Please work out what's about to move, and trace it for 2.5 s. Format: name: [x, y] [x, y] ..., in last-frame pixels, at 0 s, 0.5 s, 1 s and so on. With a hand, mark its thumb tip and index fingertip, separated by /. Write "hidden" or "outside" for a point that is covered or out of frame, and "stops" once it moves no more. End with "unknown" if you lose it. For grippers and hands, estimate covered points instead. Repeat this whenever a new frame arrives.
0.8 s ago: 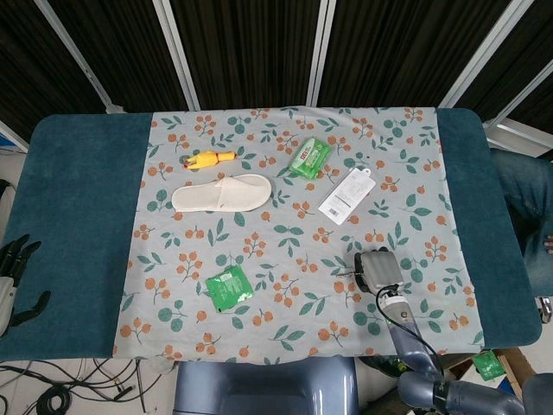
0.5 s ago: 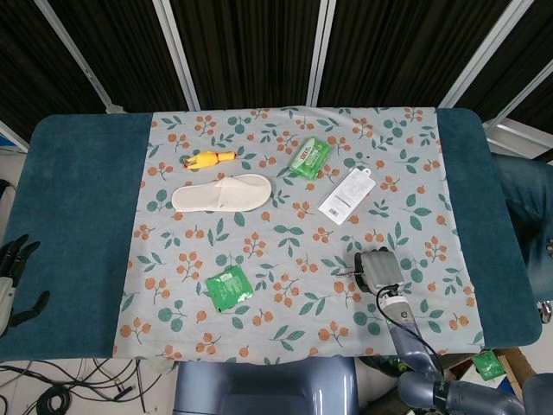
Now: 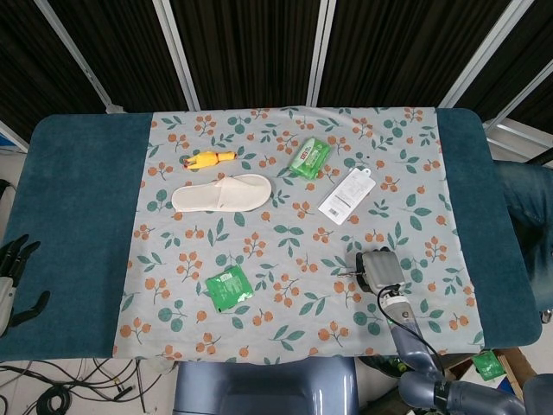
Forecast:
small metal drill bit: [352, 274] [352, 274] [352, 268] [352, 245] [333, 221] [314, 216]
right robot hand: [359, 275]/[359, 269] [358, 275]/[359, 269] [356, 269]/[358, 263] [357, 247]/[358, 241] [340, 223]/[341, 217] [322, 217]/[323, 212]

